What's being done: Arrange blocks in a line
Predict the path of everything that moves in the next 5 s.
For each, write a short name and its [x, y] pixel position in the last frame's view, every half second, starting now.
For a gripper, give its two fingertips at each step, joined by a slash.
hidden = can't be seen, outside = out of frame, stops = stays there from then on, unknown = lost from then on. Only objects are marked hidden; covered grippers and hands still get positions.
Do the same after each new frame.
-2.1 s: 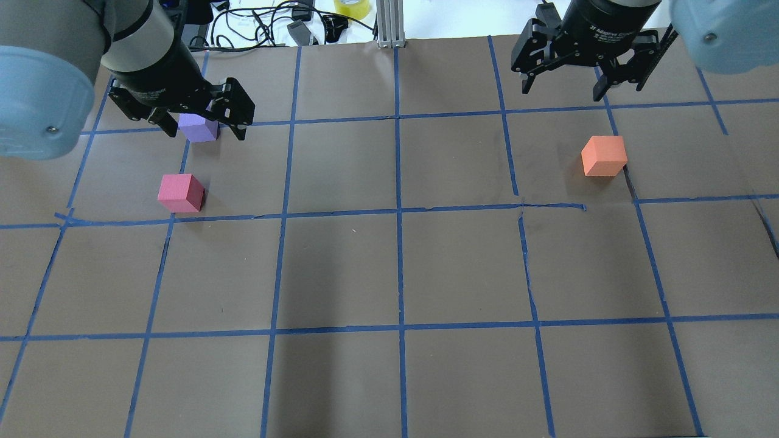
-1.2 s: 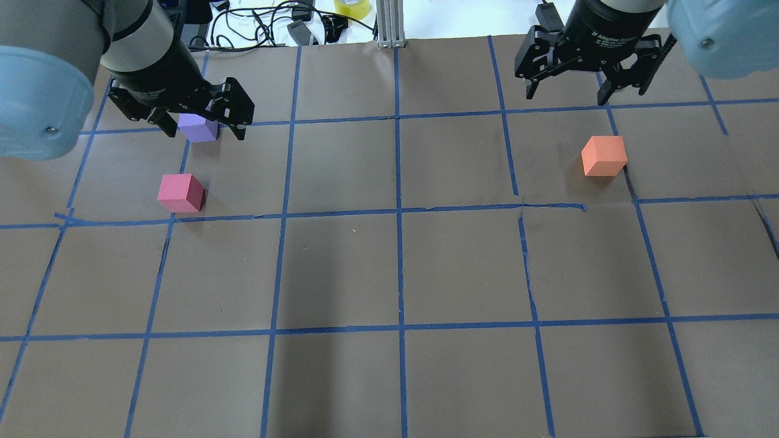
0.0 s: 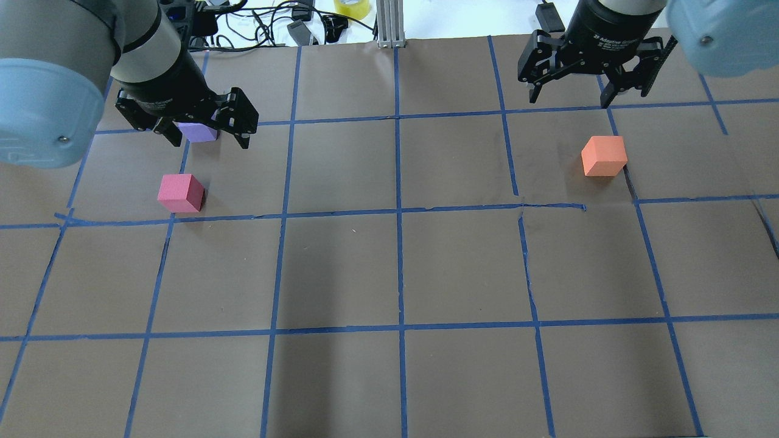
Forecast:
orange block: [604, 156] [604, 156] [604, 156] [604, 156] [604, 156] [541, 149] [470, 141] [398, 134] [385, 141] stops
robot's left gripper: [184, 142]/[245, 143] [183, 140]/[245, 141] [181, 139]/[243, 140] [179, 134]/[242, 135] [179, 132]/[241, 133] [179, 132]/[241, 133] [179, 132]/[241, 134] [174, 133]/[236, 134] stops
robot's right gripper: [535, 98]/[600, 103] [561, 103]/[620, 109] [594, 120]/[643, 122] [586, 151]/[628, 149] [585, 156]/[620, 153] [568, 145]/[594, 143] [453, 122]/[478, 121] [377, 126]/[403, 126] [374, 138]/[399, 137] [374, 146]/[399, 145] [378, 112]/[420, 112]

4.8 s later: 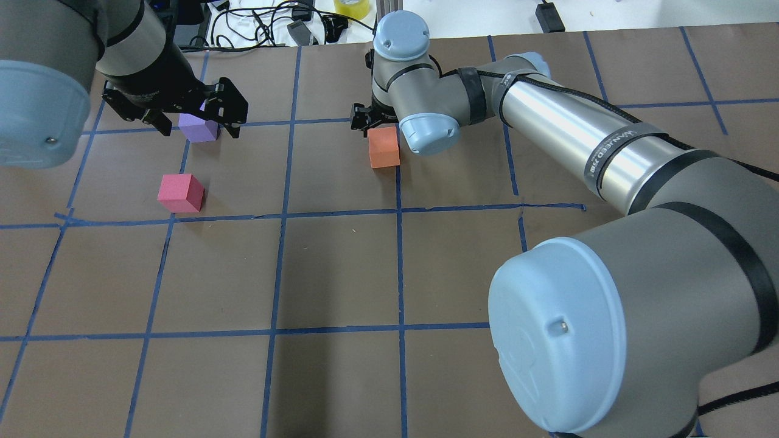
orange block: [383, 147] [383, 147] [383, 147] [383, 147] [383, 147] [383, 147] [383, 147] [379, 146] [335, 128] [268, 128] [202, 128]
robot's left gripper: [173, 131]/[235, 132] [170, 127]/[233, 127] [173, 108]/[237, 108] [244, 103]/[299, 98] [311, 113]/[358, 106] [353, 122]/[394, 115] [363, 145]/[402, 138] [371, 143]/[400, 139] [320, 124]/[344, 120] [216, 108]/[242, 105] [162, 121]/[188, 120]
robot's right gripper: [369, 133]/[409, 132] [414, 79]/[462, 83] [499, 83]/[560, 87] [530, 94]/[593, 96] [534, 97]/[597, 99] [536, 94]/[600, 96] [538, 94]/[602, 93] [539, 94]/[602, 89] [540, 94]/[603, 89] stops

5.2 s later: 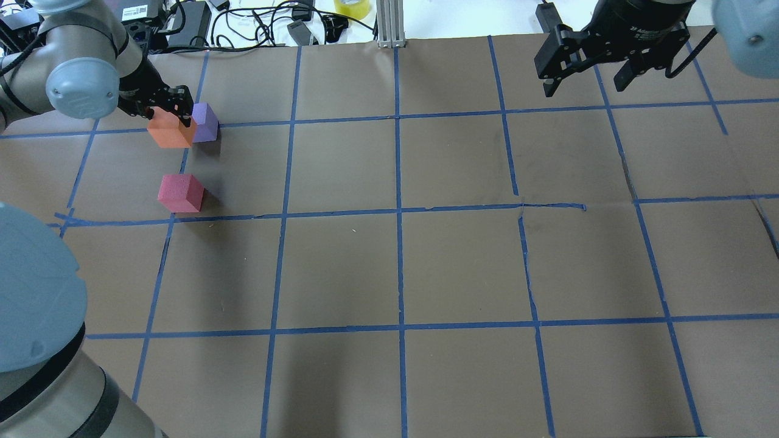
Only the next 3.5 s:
orange block: [172, 128] [183, 138] [189, 145] [191, 149] stops
robot's left gripper: [162, 124]/[187, 123] [172, 135]/[196, 134] [181, 140]/[203, 139] [183, 148]/[205, 147] [159, 144]/[199, 143] [147, 128]/[194, 127] [162, 106]/[223, 103] [188, 117]/[259, 112]
robot's right gripper: [549, 91]/[614, 86] [557, 88]/[623, 83] [560, 89]/[627, 84] [559, 90]/[626, 87] [558, 93]/[624, 90] [559, 95]/[625, 91] [559, 95]/[626, 91] [565, 95]/[632, 89]

